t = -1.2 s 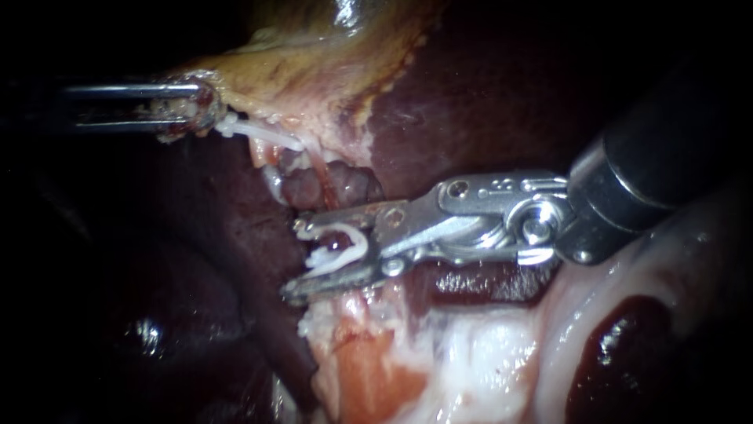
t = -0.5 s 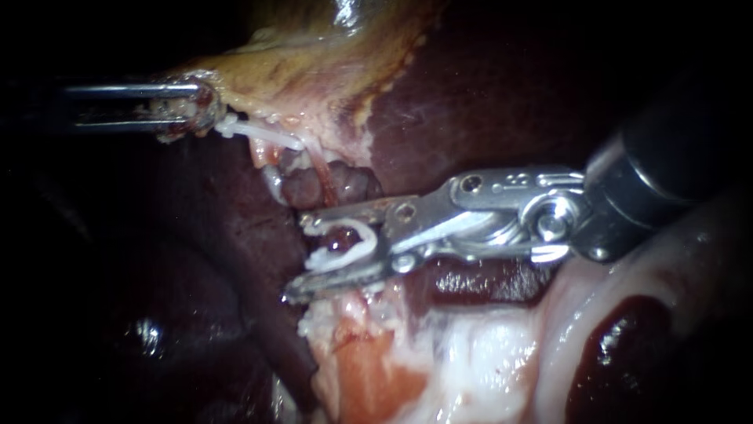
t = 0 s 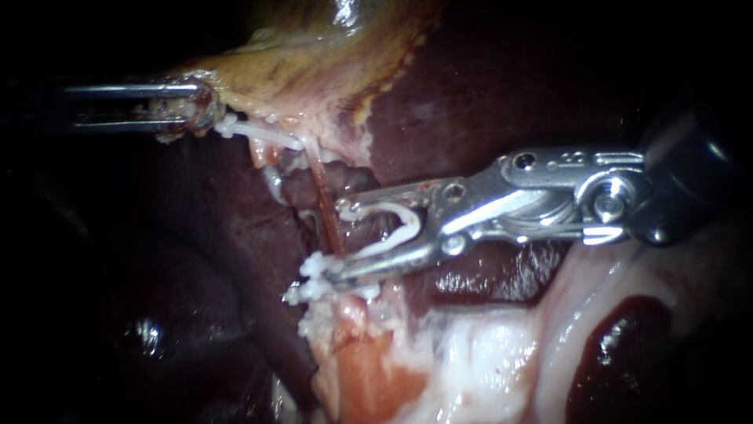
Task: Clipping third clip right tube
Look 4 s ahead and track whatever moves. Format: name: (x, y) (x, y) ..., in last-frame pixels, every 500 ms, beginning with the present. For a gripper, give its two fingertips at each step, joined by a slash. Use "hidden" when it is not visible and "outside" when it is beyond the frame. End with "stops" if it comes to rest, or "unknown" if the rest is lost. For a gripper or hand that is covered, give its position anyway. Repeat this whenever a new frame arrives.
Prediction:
white surgical clip: (380, 232) (392, 223) (368, 219) (344, 214) (321, 211) (309, 213) (306, 200) (306, 195) (304, 190)
right gripper: (338, 205)/(326, 279) (351, 198)/(338, 270) (335, 196)/(316, 260) (310, 191)/(291, 253) (281, 186)/(266, 249) (263, 187)/(251, 255) (254, 177)/(244, 240) (252, 177)/(244, 225) (247, 184)/(246, 199)

